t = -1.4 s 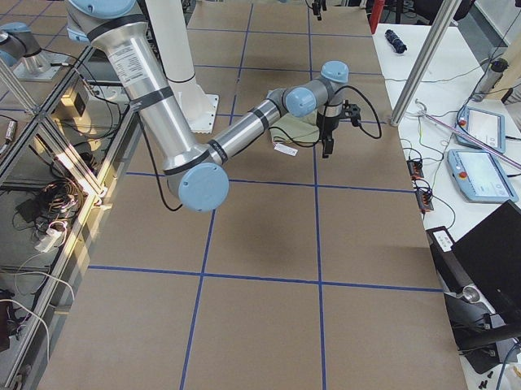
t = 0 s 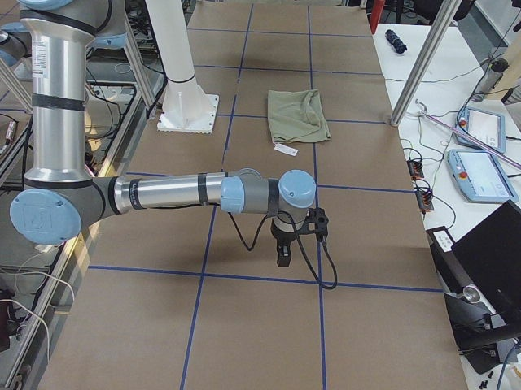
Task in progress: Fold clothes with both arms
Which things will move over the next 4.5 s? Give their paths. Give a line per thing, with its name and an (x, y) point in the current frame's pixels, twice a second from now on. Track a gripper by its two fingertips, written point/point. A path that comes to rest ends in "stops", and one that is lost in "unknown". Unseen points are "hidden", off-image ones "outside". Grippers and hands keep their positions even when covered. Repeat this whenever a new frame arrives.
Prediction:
robot's right gripper: (279, 234)/(281, 261) (269, 244)/(268, 272) (264, 250)/(262, 279) (266, 249)/(264, 278) (267, 248)/(265, 277) (268, 247)/(266, 276) (272, 245)/(271, 274) stops

